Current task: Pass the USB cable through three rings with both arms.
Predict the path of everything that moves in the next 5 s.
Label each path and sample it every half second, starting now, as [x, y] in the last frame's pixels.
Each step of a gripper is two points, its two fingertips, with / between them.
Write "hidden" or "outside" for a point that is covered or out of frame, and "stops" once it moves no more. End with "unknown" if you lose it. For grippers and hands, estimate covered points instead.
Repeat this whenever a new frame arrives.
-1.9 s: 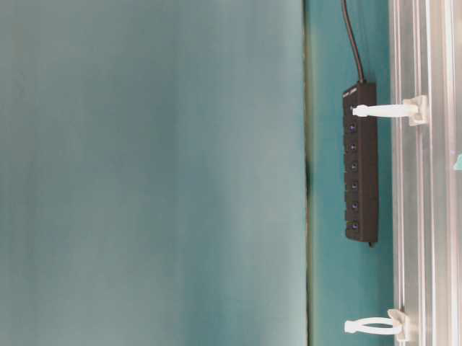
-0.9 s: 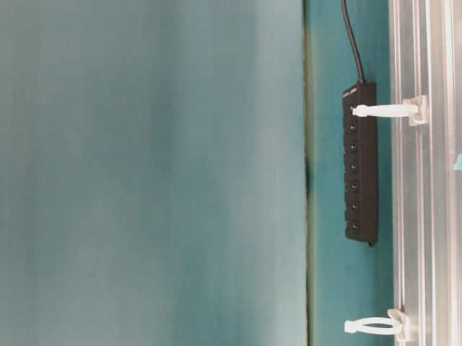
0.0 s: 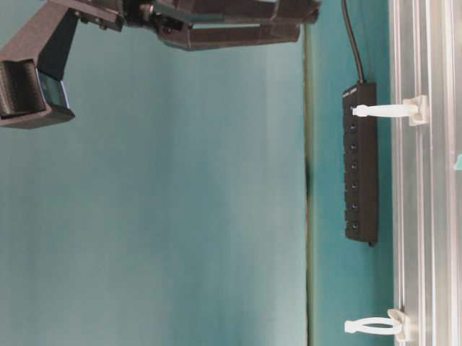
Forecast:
right gripper: [318, 13]/[299, 33] [342, 13]/[314, 35] [356, 45]/[352, 52] [381, 46]/[377, 55] [421, 48]/[402, 69] [461, 50]/[427, 84] [461, 47]/[443, 78] [461, 44]/[459, 72] [461, 53]/[461, 68] [461, 61]/[461, 67] [461, 40]/[461, 45]

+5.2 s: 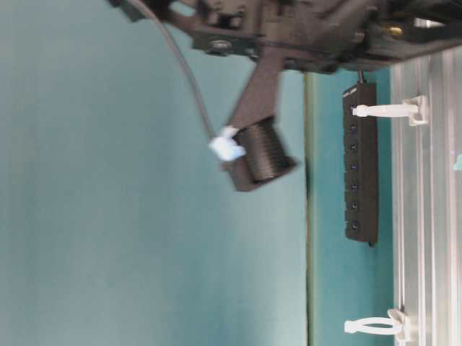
black USB cable: hidden [398, 41] [311, 9] hidden hidden hidden hidden hidden hidden [373, 4] [373, 5]
right gripper: [461, 25]/[461, 30] [406, 0]/[401, 0] outside outside outside outside outside outside outside outside outside
left gripper: outside outside outside outside outside outside outside [140, 329]/[129, 324] [186, 233]/[176, 228] [254, 120]/[244, 118] [322, 49]/[310, 55]

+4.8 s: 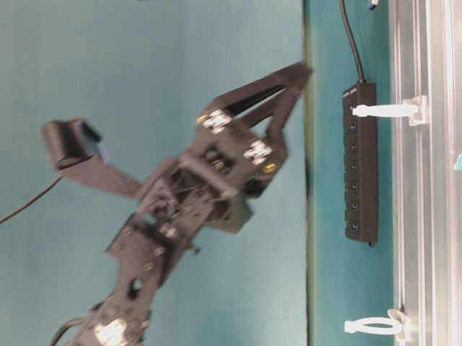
black USB cable: [373, 4] [373, 6] hidden hidden hidden hidden hidden hidden hidden [331, 14] [330, 19]
right gripper: outside outside outside outside outside outside outside outside outside [361, 0]/[337, 7] [365, 5]/[355, 12]
left gripper: [309, 67]/[297, 71] [341, 22]/[330, 31] [376, 2]/[360, 6] [394, 0]/[377, 0] [401, 0]/[386, 0] [401, 0]/[393, 0] [401, 0]/[393, 0] [411, 0]/[404, 0] [366, 18]/[358, 16] [338, 31]/[330, 26] [339, 32]/[330, 26]

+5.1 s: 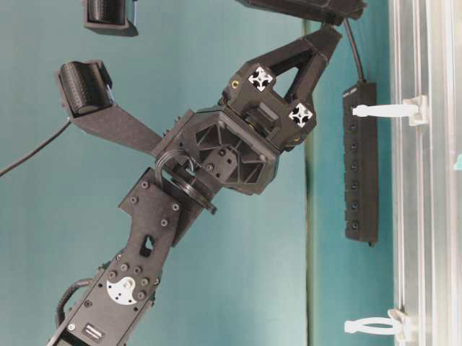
black USB cable: [330, 20] [331, 33] [346, 38] [367, 50] [388, 61] [396, 75] [395, 86] [395, 90] [398, 90] [398, 88] [396, 84]
right gripper: [366, 6]/[359, 13] [363, 16]/[357, 24] [376, 16]/[371, 24] [395, 24]/[390, 31] [414, 32]/[409, 39] [422, 56]/[417, 64] [423, 82]/[419, 89] [424, 85]/[420, 93] [427, 82]/[422, 90] [427, 82]/[422, 90] [424, 85]/[419, 93]
left gripper: [339, 32]/[330, 26] [344, 43]/[335, 38] [360, 50]/[340, 53] [333, 119]/[312, 119] [306, 188]/[285, 185] [296, 213]/[274, 210] [328, 205]/[301, 203] [383, 184]/[350, 186] [415, 163]/[384, 165] [430, 149]/[399, 151] [422, 144]/[389, 148]

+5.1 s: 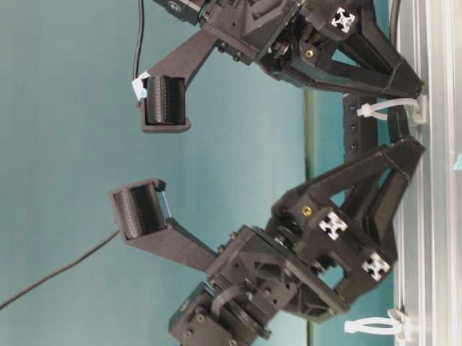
black USB cable: [396, 83] [395, 81] [395, 81] [395, 81] [392, 82] [385, 92] [377, 101] [366, 128] [366, 130] [368, 130] [371, 132]
right gripper: [424, 86]/[419, 94] [424, 86]/[419, 94] [424, 86]/[419, 94] [424, 87]/[419, 95] [425, 88]/[413, 97] [425, 98]/[379, 110] [376, 121]/[337, 127] [371, 183]/[326, 185] [387, 206]/[349, 208] [388, 208]/[358, 212] [375, 218]/[369, 223]
left gripper: [420, 143]/[387, 147] [410, 113]/[386, 122] [436, 121]/[400, 132] [430, 122]/[408, 126] [429, 128]/[417, 130] [416, 154]/[408, 152] [390, 201]/[382, 197] [368, 235]/[358, 232] [370, 243]/[359, 239] [371, 244]/[360, 240] [368, 250]/[352, 247]

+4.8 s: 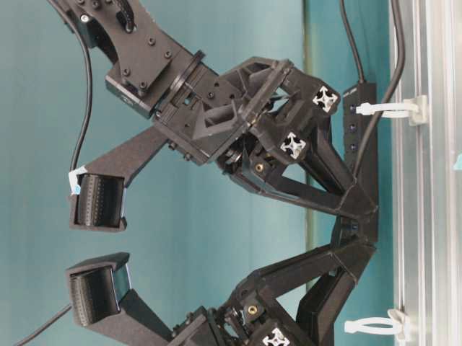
black USB cable: [369, 130] [376, 137] [382, 149] [388, 160] [392, 168] [395, 173] [398, 177] [401, 179] [404, 180] stops
right gripper: [378, 210]/[371, 216] [371, 231]/[366, 237] [384, 239]/[380, 245] [398, 247]/[393, 253] [403, 259]/[398, 265] [403, 274]/[398, 280] [403, 286]/[399, 292] [404, 297]/[400, 303] [405, 305]/[401, 311] stops
left gripper: [373, 246]/[360, 241] [357, 259]/[338, 258] outside outside outside outside outside outside outside outside outside

